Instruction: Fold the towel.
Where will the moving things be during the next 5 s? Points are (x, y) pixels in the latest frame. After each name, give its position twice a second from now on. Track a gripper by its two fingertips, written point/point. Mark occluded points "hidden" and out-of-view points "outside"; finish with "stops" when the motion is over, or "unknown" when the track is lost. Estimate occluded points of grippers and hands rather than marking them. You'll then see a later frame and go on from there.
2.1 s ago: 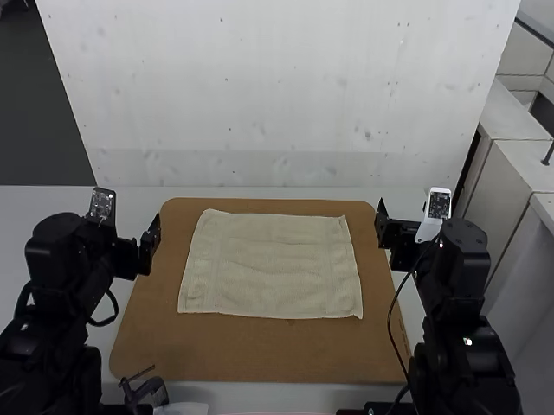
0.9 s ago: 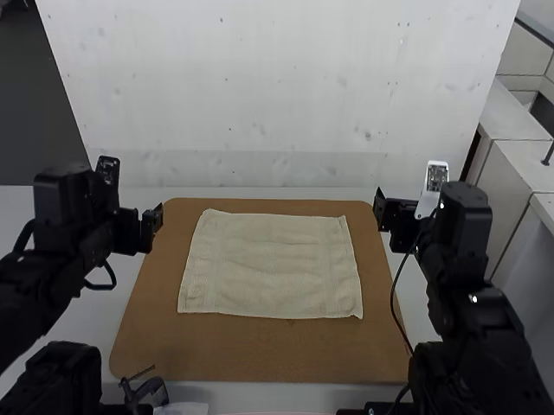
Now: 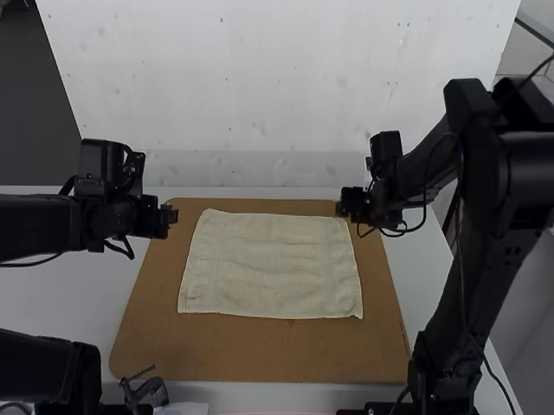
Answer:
beige towel: (270, 265) (270, 265) (270, 265) (270, 265) (270, 265) (271, 265) (273, 254) (277, 227) (278, 214) (278, 225) (277, 235)
left gripper: (178, 214)/(138, 213) (181, 216)/(142, 214) (194, 227)/(158, 220) (210, 211)/(178, 204) (218, 217)/(189, 212) (210, 219)/(202, 217) (208, 206)/(204, 205) (206, 172)/(202, 171) (204, 166)/(200, 165) (202, 191)/(198, 190) (200, 213)/(195, 212)
right gripper: (336, 209)/(370, 212) (327, 219)/(353, 222) (338, 226)/(343, 227) (338, 226)/(343, 227) (338, 226)/(342, 227) (338, 226)/(342, 227) (339, 211)/(343, 212) (344, 182)/(348, 183) (349, 175)/(353, 176) (352, 187)/(356, 188) (355, 199)/(359, 200)

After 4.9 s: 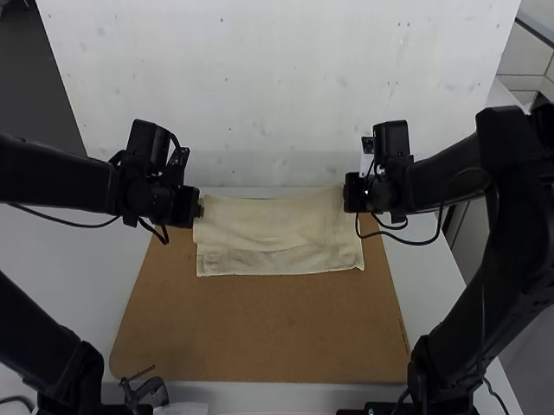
beige towel: (277, 233) (276, 240) (277, 246) (278, 248) (279, 250) (279, 256) (280, 256) (285, 256) (325, 252) (374, 244) (378, 243)
left gripper: (201, 210)/(196, 209) (198, 223)/(193, 222) (199, 235)/(193, 234) (202, 235)/(197, 234) (205, 230)/(192, 228) (206, 219)/(173, 215) (201, 194)/(163, 191) (199, 195)/(160, 193) (198, 195)/(158, 193) stops
right gripper: (354, 196)/(358, 197) (358, 209)/(363, 210) (360, 221)/(364, 222) (359, 229)/(363, 230) (353, 230)/(365, 231) (343, 226)/(373, 229) (350, 240)/(373, 243) (361, 245)/(368, 246) (399, 247)/(403, 248) (444, 227)/(448, 228) (435, 213)/(440, 214)

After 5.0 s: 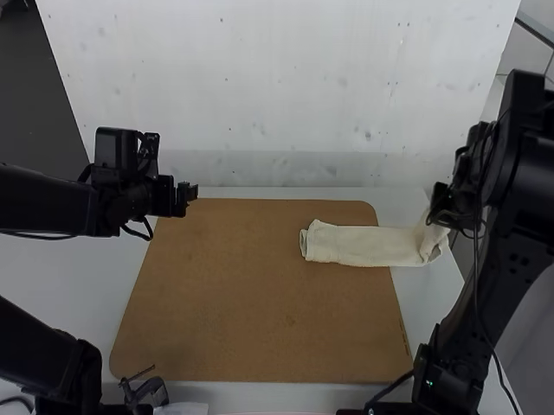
beige towel: (378, 243) (366, 243) (353, 243) (341, 243) stops
left gripper: (198, 190)/(158, 188) (199, 190)/(158, 188) (199, 190)/(158, 188) (199, 190)/(158, 188) (199, 194)/(159, 192) (199, 194)/(159, 192) (199, 194)/(159, 192) (196, 187)/(155, 185) (193, 181)/(151, 177) (166, 157)/(119, 154) (150, 137)/(99, 130)
right gripper: (435, 213)/(440, 214) (394, 214)/(398, 214) (353, 214)/(357, 215) (312, 215)/(316, 216) (324, 208)/(329, 209) (313, 237)/(318, 238) (302, 241)/(307, 242) (325, 204)/(345, 206) (347, 167)/(383, 170) (385, 147)/(427, 153) (381, 160)/(425, 165)

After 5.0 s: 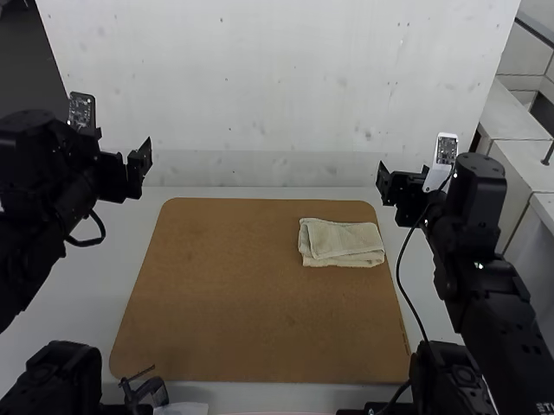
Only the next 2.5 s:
left gripper: (150, 137)/(99, 130) (131, 129)/(75, 124) (125, 143)/(68, 139) (125, 162)/(69, 159) (138, 184)/(87, 178) (151, 206)/(105, 198)
right gripper: (381, 160)/(425, 165) (370, 165)/(414, 164) (367, 173)/(411, 170) (367, 182)/(411, 178) (369, 188)/(412, 185) (370, 194)/(414, 193)

